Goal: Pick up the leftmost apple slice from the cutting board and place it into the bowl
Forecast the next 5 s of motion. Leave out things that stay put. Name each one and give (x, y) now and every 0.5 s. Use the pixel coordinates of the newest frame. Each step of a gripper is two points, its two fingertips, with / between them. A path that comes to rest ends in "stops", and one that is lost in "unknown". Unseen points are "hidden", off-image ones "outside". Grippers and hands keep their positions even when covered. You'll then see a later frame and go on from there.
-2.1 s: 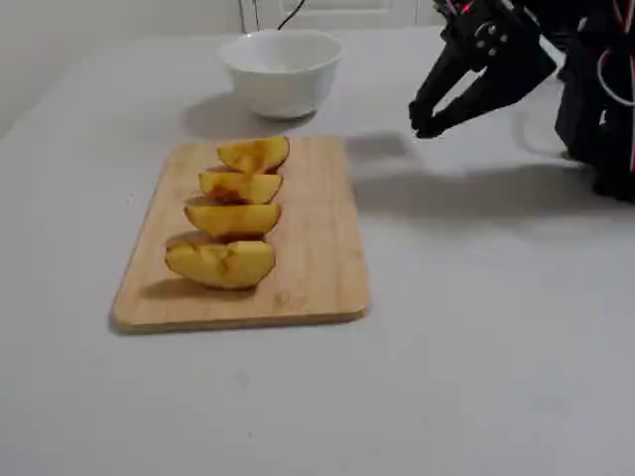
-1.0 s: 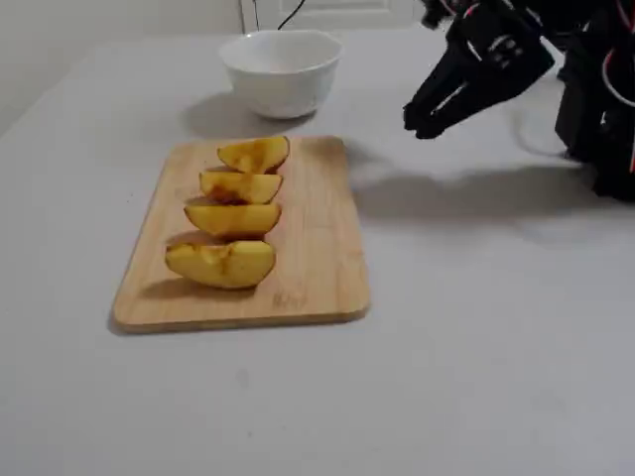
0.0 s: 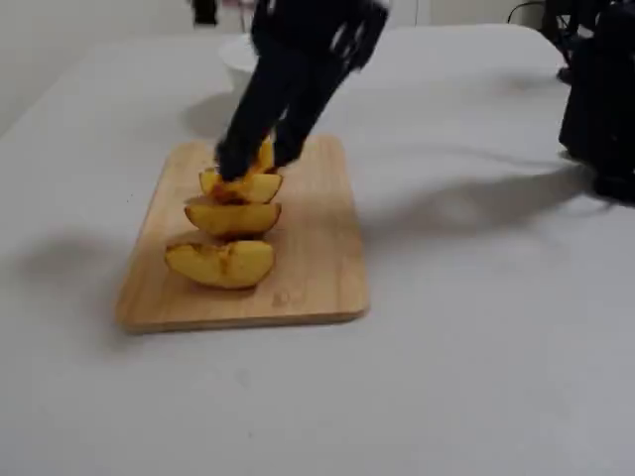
apple slice: (220, 264) (222, 261) (219, 239) (184, 145) (217, 13) (268, 7) hidden hidden hidden hidden hidden
black robot gripper: (228, 178)/(281, 164) (200, 264)/(255, 230) (201, 266)/(235, 234) (154, 163)/(207, 145) (203, 17)/(228, 37) (260, 15)/(278, 30) (252, 18)/(279, 36) outside outside outside outside

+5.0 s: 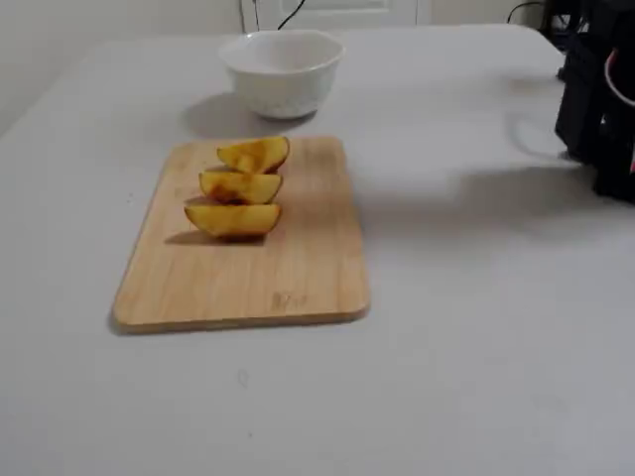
black robot gripper: outside (394, 102)/(397, 111) (396, 117)/(400, 126) stops

